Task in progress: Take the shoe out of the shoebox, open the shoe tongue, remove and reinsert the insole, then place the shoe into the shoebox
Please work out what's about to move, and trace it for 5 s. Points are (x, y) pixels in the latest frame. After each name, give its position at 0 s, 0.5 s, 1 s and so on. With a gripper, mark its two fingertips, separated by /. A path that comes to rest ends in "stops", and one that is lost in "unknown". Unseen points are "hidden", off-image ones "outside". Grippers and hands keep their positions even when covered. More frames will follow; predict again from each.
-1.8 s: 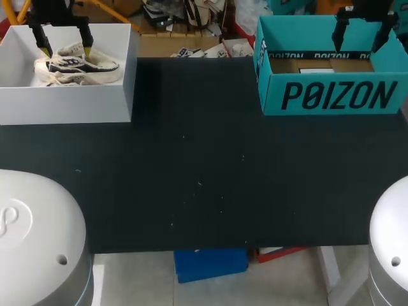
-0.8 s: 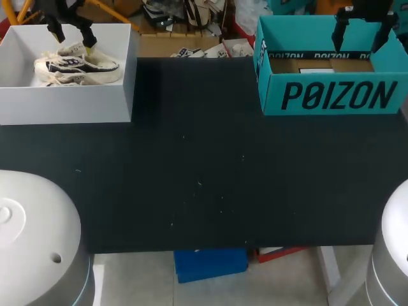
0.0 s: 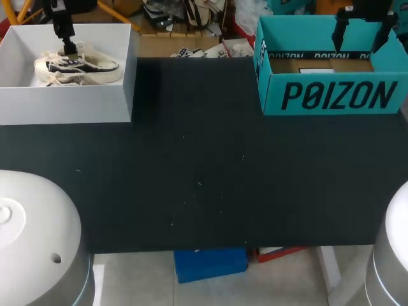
black and white canvas shoe: (76, 87) (76, 87) (76, 87) (76, 87) (76, 87) (76, 87) (76, 87) (77, 86) (78, 83) (79, 69) (82, 47)
robot's left gripper: (72, 35)/(75, 58) (66, 39)/(55, 61) (67, 51)/(57, 69) (77, 61)/(69, 76) (79, 69)/(73, 79) (80, 76)/(76, 86) (77, 81)/(73, 91) (77, 84)/(74, 92) (79, 84)/(79, 85) (78, 68)/(78, 68) (78, 38)/(78, 39)

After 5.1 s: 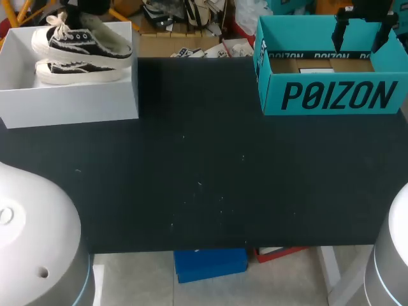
black and white canvas shoe: (82, 42) (104, 55) (126, 69) (150, 96) (175, 128) (200, 159) (199, 160) stops
robot's left gripper: (79, 33)/(78, 34) (81, 23)/(81, 24) (113, 49)/(112, 50) (157, 96)/(157, 98) (185, 130)/(184, 131) (193, 147)/(193, 148) (192, 153)/(191, 154) (195, 127)/(190, 147) (190, 102)/(182, 126) (166, 103)/(154, 129) (154, 105)/(140, 132)

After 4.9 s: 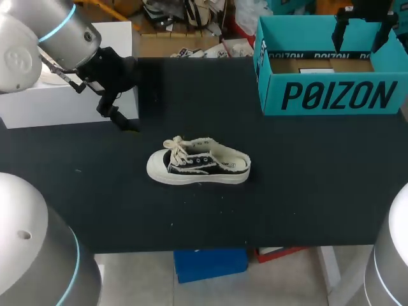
robot's left gripper: (154, 104)/(141, 132) (154, 105)/(140, 133) (152, 113)/(149, 142) (134, 129)/(131, 162) stops
robot's right gripper: (338, 52)/(370, 52) (338, 52)/(370, 52) (338, 52)/(370, 52) (338, 52)/(370, 52) (313, 49)/(340, 39) (319, 62)/(334, 43) (312, 79)/(317, 58) (297, 106)/(301, 78) (290, 108)/(297, 81) (277, 127)/(283, 99) (267, 140)/(268, 111)

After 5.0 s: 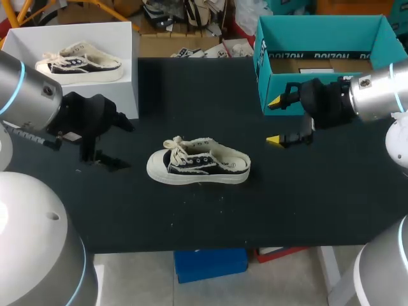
robot's left gripper: (133, 131)/(131, 164) (133, 131)/(131, 164) (133, 131)/(131, 164) (133, 131)/(131, 164) (133, 131)/(131, 164) (133, 131)/(131, 164) (133, 131)/(131, 164) (133, 131)/(131, 164) (133, 131)/(131, 164) (134, 132)/(137, 164) (147, 132)/(163, 160)
robot's right gripper: (267, 140)/(268, 111) (262, 146)/(263, 117) (245, 162)/(247, 134) (239, 175)/(242, 148) (239, 178)/(243, 153) (237, 176)/(240, 152) (234, 176)/(238, 152) (233, 179)/(237, 156) stops

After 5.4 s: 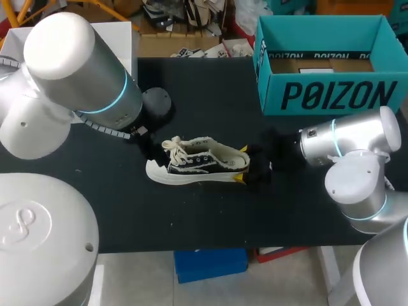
robot's left gripper: (150, 132)/(167, 159) (150, 138)/(178, 156) (165, 135)/(197, 146) (165, 141)/(199, 148) (178, 141)/(211, 149) (189, 142)/(220, 152) (184, 147)/(212, 159) (186, 150)/(209, 161) (197, 156)/(199, 157) (202, 153)/(202, 153) (199, 142)/(199, 142)

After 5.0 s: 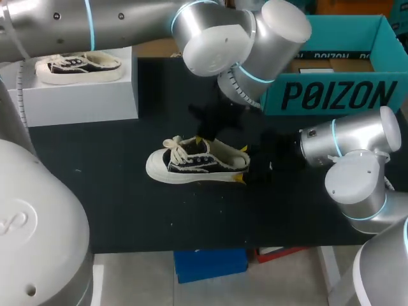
robot's left gripper: (199, 142)/(199, 142) (183, 140)/(184, 141) (166, 147)/(167, 148) (159, 151)/(160, 151) (158, 137)/(179, 142) (181, 122)/(202, 134) (200, 131)/(201, 132) (199, 133)/(199, 133) (198, 139)/(198, 139) (200, 141)/(200, 141) (202, 145)/(202, 145)

